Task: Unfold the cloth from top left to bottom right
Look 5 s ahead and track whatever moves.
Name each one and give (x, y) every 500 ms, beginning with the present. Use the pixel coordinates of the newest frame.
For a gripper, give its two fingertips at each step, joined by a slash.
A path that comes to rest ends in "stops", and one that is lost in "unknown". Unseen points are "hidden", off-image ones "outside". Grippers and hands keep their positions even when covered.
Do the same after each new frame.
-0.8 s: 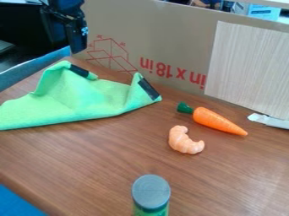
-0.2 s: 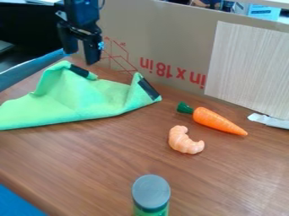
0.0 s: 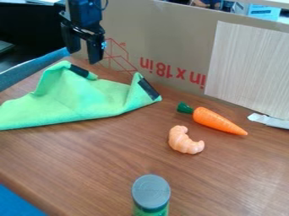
green cloth: (76, 98) (76, 98) (76, 98) (76, 98) (76, 98) (76, 99) (76, 99) (75, 101) (73, 105) (71, 108) (70, 112)
black robot gripper: (74, 52)/(95, 63) (78, 55)/(97, 67) (77, 56)/(96, 69) (77, 57)/(95, 70) (74, 59)/(92, 71) (75, 75)/(89, 84) (78, 77)/(85, 82) (70, 85)/(75, 88) (56, 95)/(61, 99) (42, 106)/(47, 110) (37, 118)/(42, 122)

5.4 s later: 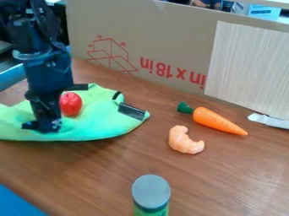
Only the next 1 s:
green cloth: (70, 116) (70, 124) (64, 138)
black robot gripper: (44, 128)/(49, 133) (51, 131)/(64, 146) (48, 140)/(71, 161)

